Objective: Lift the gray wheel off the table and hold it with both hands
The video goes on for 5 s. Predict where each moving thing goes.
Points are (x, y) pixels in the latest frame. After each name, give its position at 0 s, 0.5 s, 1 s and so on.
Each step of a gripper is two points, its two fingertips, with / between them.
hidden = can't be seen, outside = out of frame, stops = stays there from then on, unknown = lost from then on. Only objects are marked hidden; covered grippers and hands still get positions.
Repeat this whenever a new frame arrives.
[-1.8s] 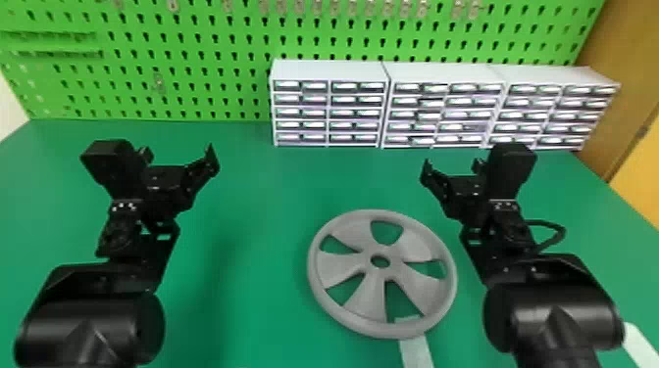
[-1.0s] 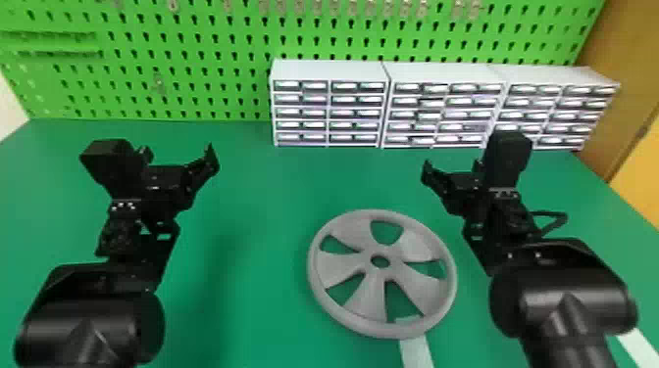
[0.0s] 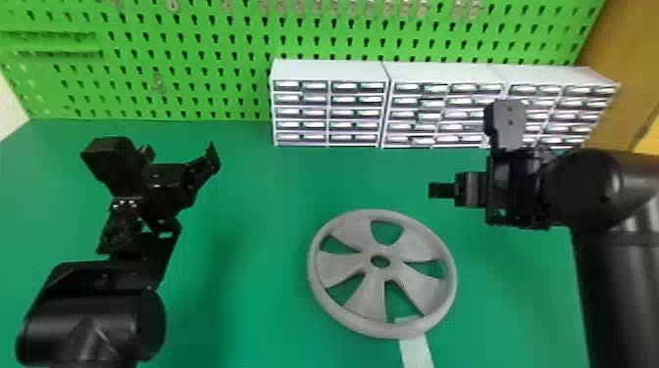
gray spoked wheel: (382, 271) (382, 271) (382, 271) (382, 271) (382, 271) (382, 271) (380, 271) (381, 277) (381, 275) (379, 265) (376, 240)
robot's right gripper: (435, 187)/(479, 189) (422, 218)/(464, 218) (425, 242)/(465, 242) (431, 255)/(470, 255) (427, 259)/(465, 258) (430, 261)/(459, 261) (440, 263)/(449, 263) (443, 264)/(449, 263) (443, 261)/(449, 261) (441, 252)/(446, 251) (439, 230)/(444, 229)

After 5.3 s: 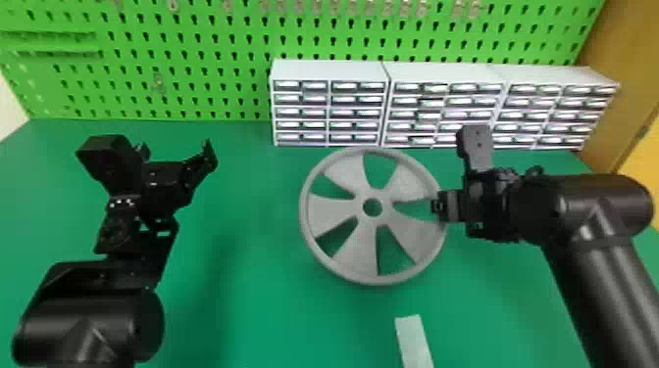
gray spoked wheel: (373, 214) (364, 163) (356, 133) (351, 121) (344, 116) (335, 117) (325, 113) (312, 105) (302, 101) (297, 102) (296, 102)
robot's left gripper: (153, 142)/(210, 139) (152, 141)/(209, 137) (155, 142)/(212, 138) (155, 142)/(212, 137) (158, 145)/(214, 140) (160, 145)/(216, 140) (185, 146)/(241, 140) (190, 154)/(246, 148) (189, 151)/(245, 144) (193, 149)/(247, 142) (206, 142)/(238, 138)
robot's right gripper: (435, 203)/(441, 202) (433, 154)/(439, 154) (431, 124)/(437, 124) (426, 115)/(433, 115) (427, 113)/(433, 113) (420, 115)/(427, 115) (403, 113)/(410, 113) (396, 101)/(403, 101) (388, 99)/(396, 99) stops

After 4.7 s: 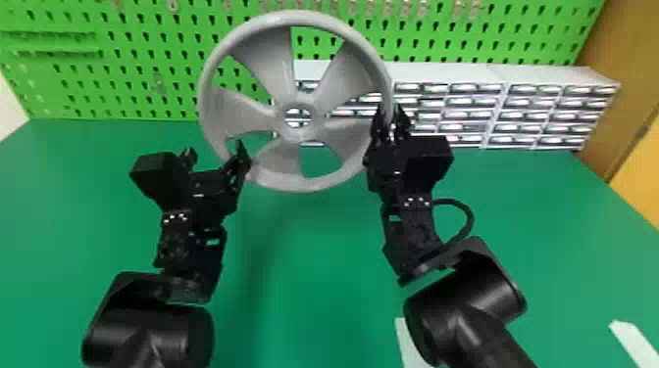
robot's left gripper: (199, 145)/(242, 139) (213, 143)/(243, 138) (231, 142)/(246, 139) (222, 144)/(233, 140) (202, 142)/(209, 140) (205, 139)/(211, 137) stops

